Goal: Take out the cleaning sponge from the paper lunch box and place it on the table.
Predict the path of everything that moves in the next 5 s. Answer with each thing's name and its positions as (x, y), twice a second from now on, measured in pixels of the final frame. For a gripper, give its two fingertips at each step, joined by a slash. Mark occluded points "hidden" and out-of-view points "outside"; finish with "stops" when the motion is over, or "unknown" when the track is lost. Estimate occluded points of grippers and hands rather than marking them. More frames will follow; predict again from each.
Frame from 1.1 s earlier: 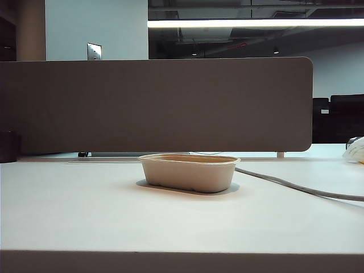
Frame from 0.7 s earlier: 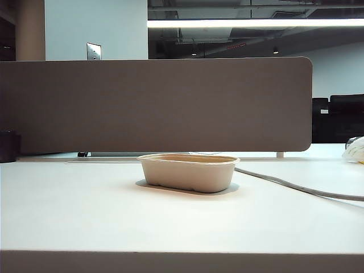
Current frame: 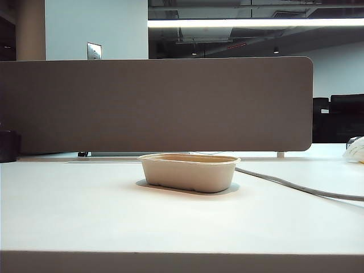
yellow and green sponge: hidden hidden hidden hidden (202, 121) (244, 117) (268, 183) (271, 197) stops
robot's left gripper: outside outside (0, 127)/(0, 127) (0, 128)/(0, 128) (0, 128)/(0, 128) (0, 128)/(0, 128) (0, 128)/(0, 128) outside outside stops
robot's right gripper: outside (265, 33)/(266, 34) (193, 144)/(208, 145) (187, 172)/(204, 171) (193, 103)/(193, 103) (264, 116)/(265, 116) (250, 162)/(291, 163) outside outside outside outside

